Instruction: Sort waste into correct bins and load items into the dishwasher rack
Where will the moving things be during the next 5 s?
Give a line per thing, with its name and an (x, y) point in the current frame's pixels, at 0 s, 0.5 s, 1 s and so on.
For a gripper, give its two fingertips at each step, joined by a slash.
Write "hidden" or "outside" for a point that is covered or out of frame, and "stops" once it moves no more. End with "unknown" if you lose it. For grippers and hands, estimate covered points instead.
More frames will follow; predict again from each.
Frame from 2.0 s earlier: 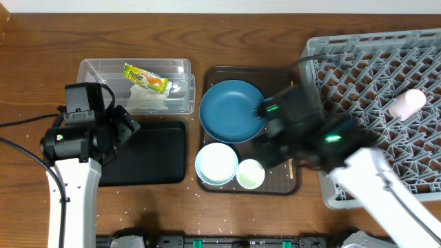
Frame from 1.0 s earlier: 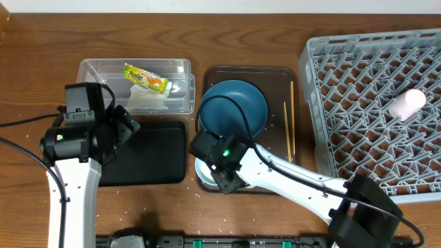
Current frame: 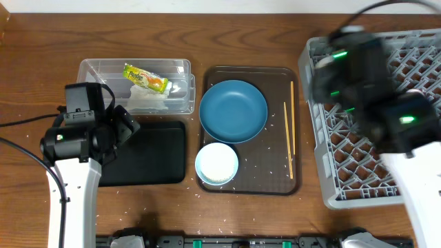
white cup: (325, 70) (390, 54) (425, 48) (436, 63) (432, 75) (430, 80) stops
robot's right gripper: (329, 70)/(329, 70) (415, 45)/(415, 45) (433, 54)/(433, 54) outside outside outside outside (440, 73)/outside outside outside (417, 36)/(434, 43)

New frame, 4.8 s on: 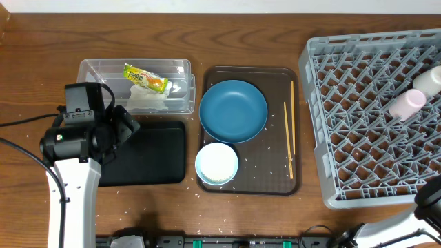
white cup: (429, 81) (429, 81) (429, 81) (429, 81) (430, 81) (433, 84) (437, 86) (438, 85) stops
grey dishwasher rack: (386, 117) (386, 117) (386, 117) (386, 117) (386, 117) (386, 117) (390, 117) (393, 117) (396, 116) stops
pink cup: (407, 104) (407, 104) (407, 104) (407, 104) (408, 104) (410, 104) (415, 105) (418, 104) stops
robot's right gripper: outside (341, 46)/(354, 51) (291, 81)/(323, 76) (298, 88)/(324, 84) (313, 95)/(322, 94) (318, 90)/(318, 90) (323, 90)/(324, 90) (328, 90)/(328, 90) (321, 87)/(340, 86) (293, 55)/(322, 54) (268, 94)/(289, 93)

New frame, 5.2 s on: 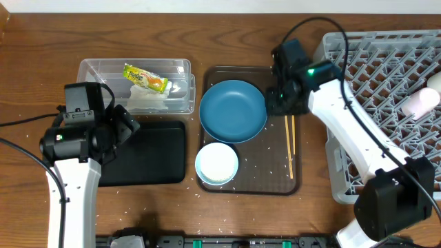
wooden chopstick: (288, 141) (288, 141) (288, 141) (288, 141) (288, 141) (286, 141) (301, 125) (344, 85) (364, 69) (353, 76) hidden
robot's right gripper: (269, 109)/(283, 109) (273, 128)/(285, 128) (276, 128)/(288, 128) (278, 128)/(289, 128) (279, 131)/(288, 131) (282, 131)/(285, 131) (289, 124)/(289, 124) (345, 66)/(345, 66) (368, 58)/(368, 58) (350, 69)/(350, 69) (343, 69)/(352, 69)

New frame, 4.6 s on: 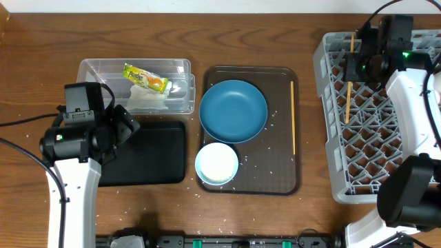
wooden chopstick: (293, 118) (293, 118) (293, 118) (293, 118) (293, 118) (293, 118) (292, 118) (288, 119) (292, 116) (330, 91) (346, 83)
robot's right gripper: (349, 69)/(350, 69) (338, 70)/(351, 70) (298, 81)/(317, 83) (271, 104)/(300, 104) (280, 106)/(296, 107) (281, 98)/(297, 100) (278, 101)/(293, 102) (280, 106)/(290, 107) (286, 105)/(286, 105) (344, 61)/(344, 61) (347, 67)/(347, 67)

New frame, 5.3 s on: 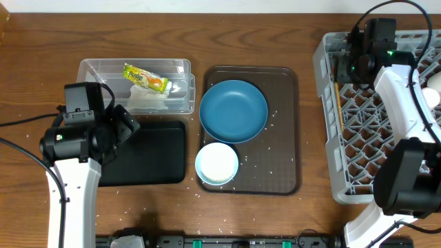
robot's left gripper: (98, 149)/(127, 122) (99, 149)/(127, 122) (98, 149)/(127, 122) (99, 149)/(127, 122) (98, 149)/(127, 122) (99, 149)/(127, 122) (99, 149)/(127, 122) (133, 160)/(160, 135) (170, 173)/(206, 168) (196, 158)/(232, 159) (212, 161)/(238, 163)
robot's right gripper: (330, 72)/(354, 73) (312, 70)/(338, 71) (237, 113)/(258, 104) (202, 158)/(224, 147) (203, 161)/(223, 153) (232, 138)/(265, 134) (295, 109)/(330, 119) (319, 106)/(357, 113) stops

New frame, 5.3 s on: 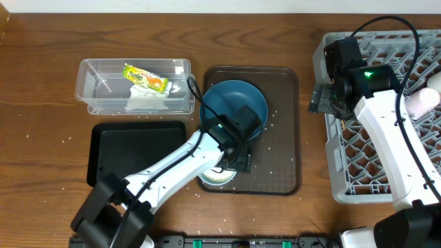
light blue bowl of rice: (216, 164) (216, 164) (216, 164) (216, 164) (214, 166) (212, 168) (208, 171) (201, 163) (187, 153) (160, 140) (152, 134)
robot's left gripper: (217, 162)/(243, 164) (219, 166)/(242, 167) (222, 168)/(240, 168) (226, 171)/(239, 172) (229, 173)/(234, 173) (230, 174)/(231, 174) (228, 174)/(229, 174) (227, 168)/(227, 168) (207, 151)/(207, 151) (178, 132)/(179, 131) (161, 121)/(162, 120)

